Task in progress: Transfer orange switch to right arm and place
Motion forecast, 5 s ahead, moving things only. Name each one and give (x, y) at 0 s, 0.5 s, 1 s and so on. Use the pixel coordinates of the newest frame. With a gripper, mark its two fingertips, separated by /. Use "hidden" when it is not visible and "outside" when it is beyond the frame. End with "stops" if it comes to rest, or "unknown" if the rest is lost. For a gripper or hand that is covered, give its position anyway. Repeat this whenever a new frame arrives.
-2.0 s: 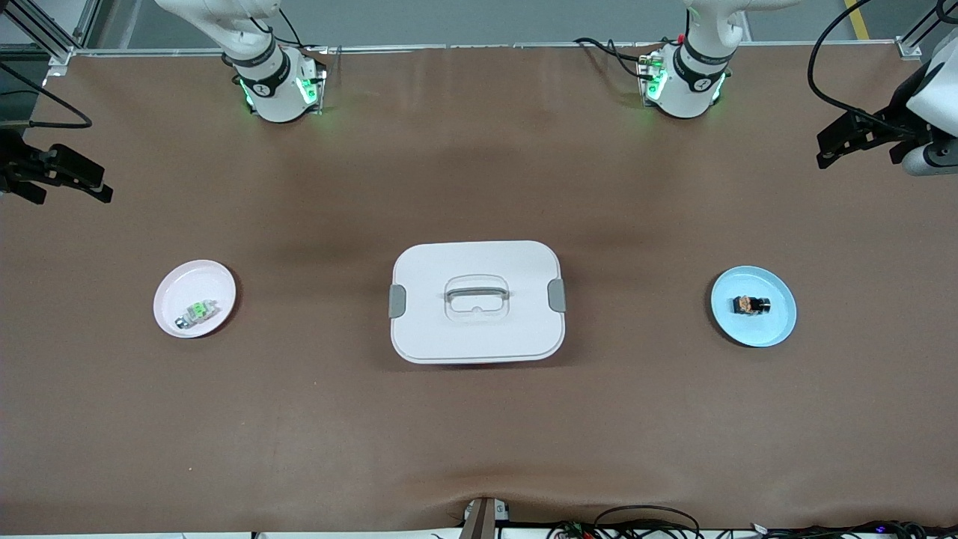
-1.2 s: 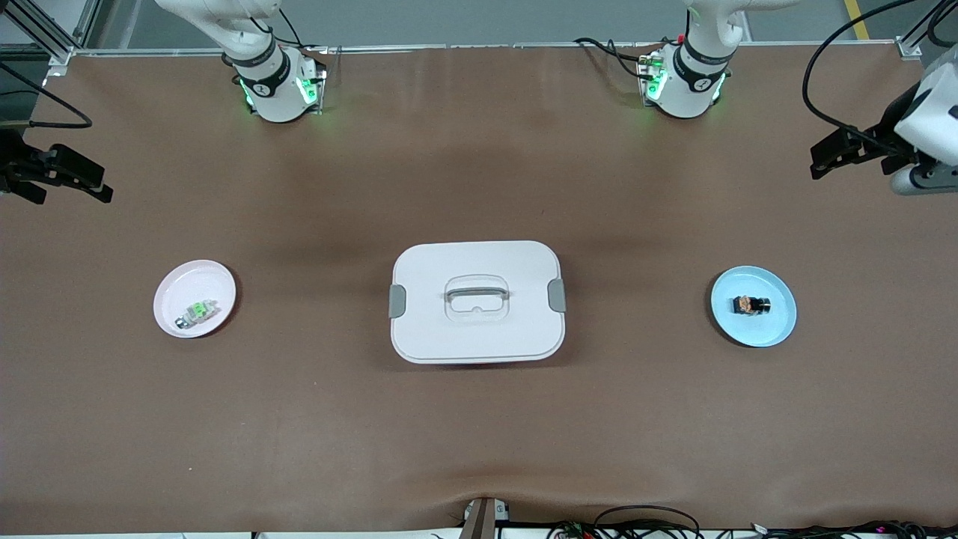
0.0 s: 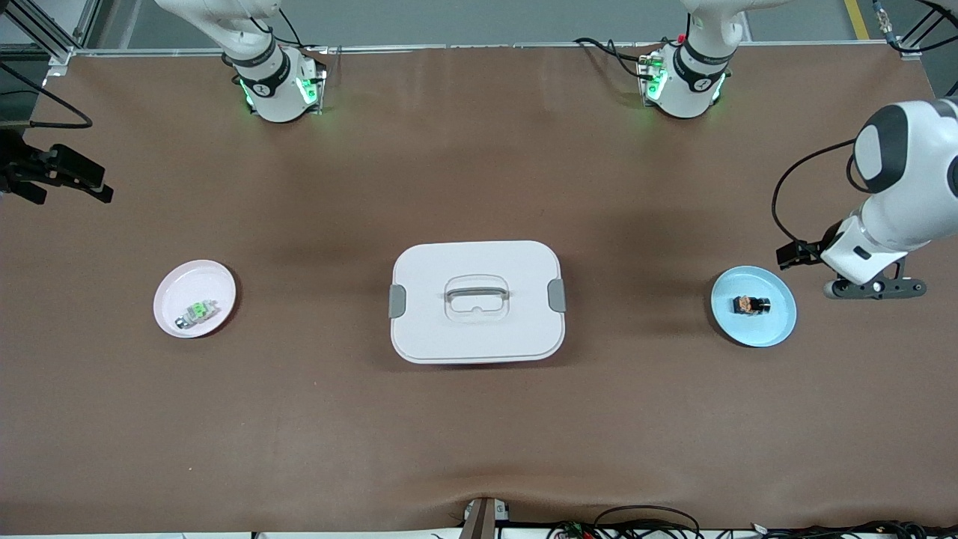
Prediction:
orange and black switch: (751, 305) (751, 305) (751, 305) (751, 305) (751, 305) (751, 305) (754, 300) (759, 290) (763, 280) (735, 265) (704, 251)
robot's left gripper: (784, 266)/(834, 265) (755, 288)/(800, 289) (737, 300)/(777, 300) (733, 302)/(773, 302) (735, 305)/(774, 305) (734, 308)/(772, 307) (736, 310)/(765, 310) (743, 307)/(774, 307) (749, 286)/(781, 285) (729, 265)/(762, 258) (690, 259)/(720, 244)
robot's right gripper: (47, 198)/(109, 197) (47, 198)/(109, 197) (47, 198)/(109, 197) (47, 198)/(109, 197) (47, 198)/(109, 197) (47, 198)/(109, 197) (47, 198)/(109, 197) (47, 198)/(108, 197) (46, 198)/(108, 197) (46, 198)/(108, 197) (66, 193)/(126, 190)

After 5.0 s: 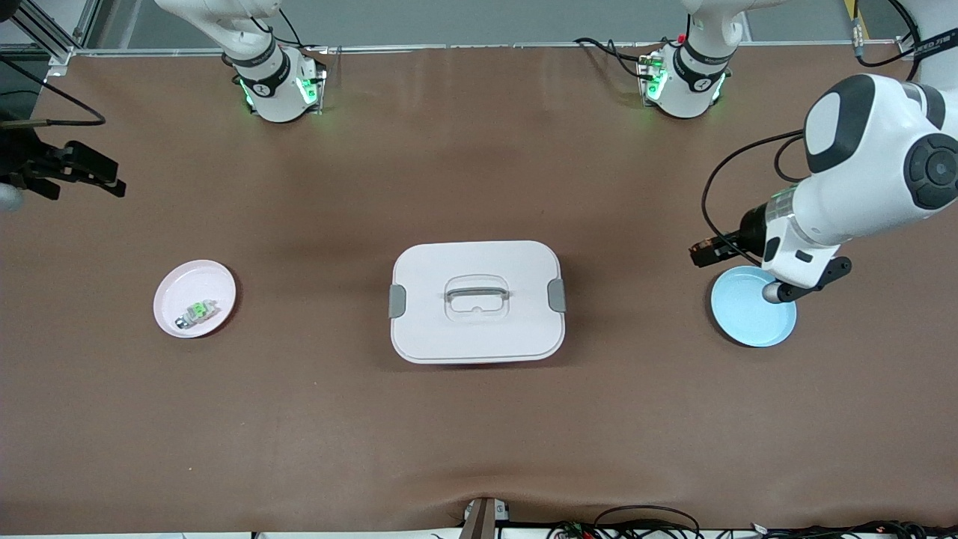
orange and black switch: (708, 252) (652, 246) (587, 244) (532, 244) (509, 243) (491, 241) (480, 238) (472, 236) stops
robot's left gripper: (694, 260)/(725, 245) (643, 255)/(666, 231) (577, 258)/(595, 227) (521, 251)/(536, 218) (502, 254)/(517, 221) (483, 251)/(498, 219) (469, 245)/(485, 214) (462, 244)/(479, 212) stops
robot's right gripper: (62, 194)/(122, 191) (148, 178)/(208, 175) (253, 161)/(308, 161) (337, 171)/(384, 168) (381, 181)/(419, 178) (414, 201)/(445, 203) (431, 214)/(460, 220) (451, 218)/(481, 223) (453, 222)/(482, 227) (468, 227)/(480, 229) (468, 227)/(480, 229)

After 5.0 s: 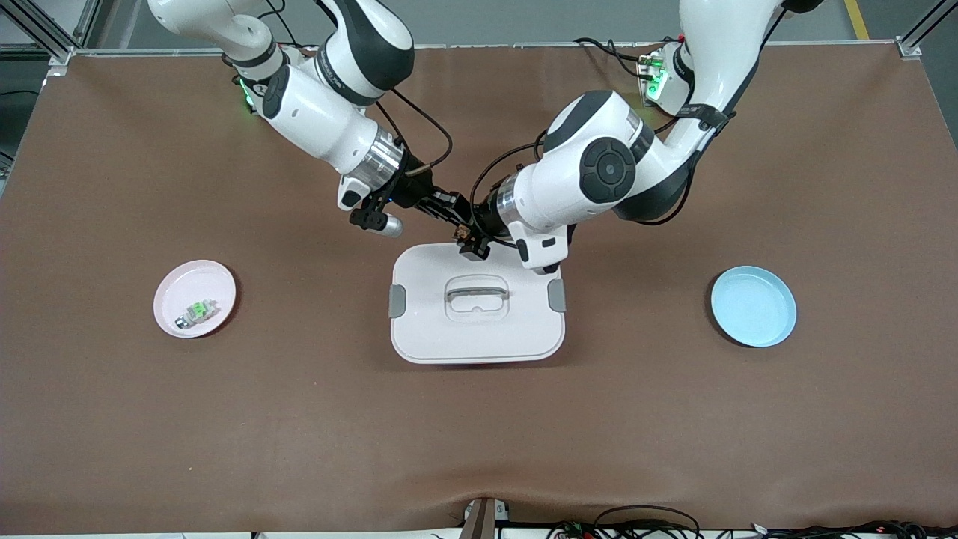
orange and black switch: (467, 234) (467, 231) (432, 219) (346, 218) (246, 240) (159, 265) (142, 292) (156, 297) (166, 290) (179, 285) (188, 280)
robot's left gripper: (461, 243)/(476, 212) (464, 253)/(485, 209) (509, 265)/(532, 223) (614, 280)/(646, 240) (686, 292)/(728, 257) (753, 286)/(805, 258) (785, 272)/(845, 259) (823, 237)/(885, 231) (840, 209)/(905, 208) (830, 192)/(895, 192) (825, 184)/(890, 184)
robot's right gripper: (468, 227)/(480, 229) (469, 224)/(480, 227) (429, 211)/(442, 212) (338, 213)/(354, 208) (233, 238)/(250, 227) (138, 266)/(153, 251) (125, 300)/(136, 285) (144, 308)/(151, 293) (156, 296)/(163, 282) (171, 291)/(177, 278) (180, 287)/(186, 274)

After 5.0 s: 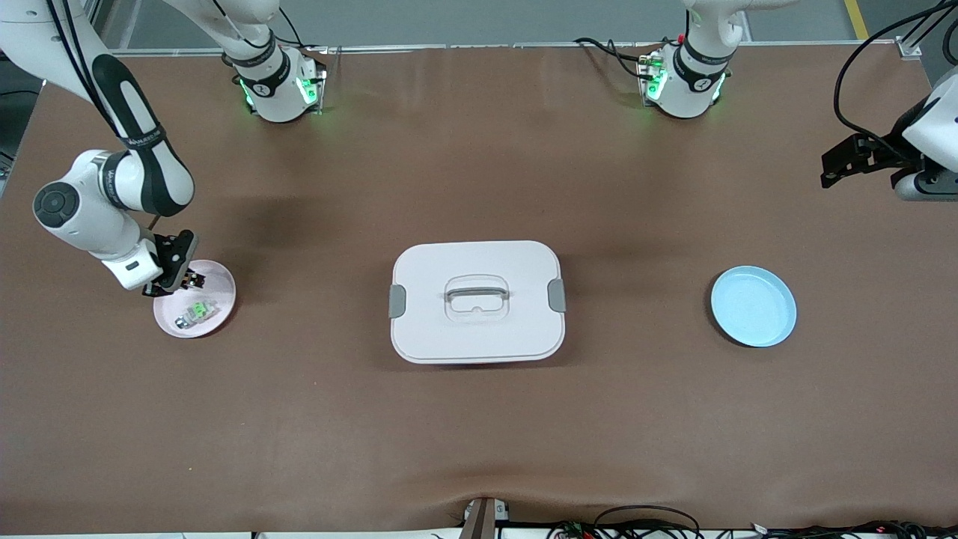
robot's left gripper: (825, 184)/(889, 184) (805, 177)/(868, 180) (790, 160)/(853, 162) (790, 143)/(854, 143) (791, 139)/(854, 139) (795, 152)/(859, 153) (797, 174)/(860, 173) (798, 181)/(861, 180) stops
robot's right gripper: (181, 287)/(187, 274) (188, 286)/(193, 273) (187, 287)/(194, 271) (176, 298)/(191, 263) (157, 299)/(174, 262) (144, 304)/(163, 264) (129, 292)/(160, 256) (122, 285)/(165, 259) (112, 277)/(161, 266) (97, 272)/(149, 274) (75, 250)/(133, 252)

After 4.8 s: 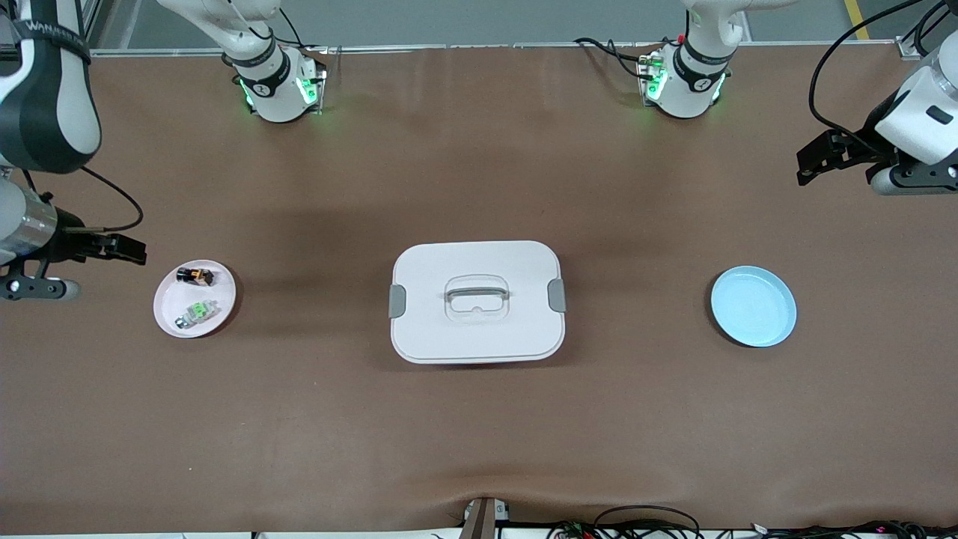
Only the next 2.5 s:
robot's right gripper: (86, 257)/(141, 260) (76, 247)/(134, 249) (76, 238)/(133, 240) (73, 233)/(130, 235) stops

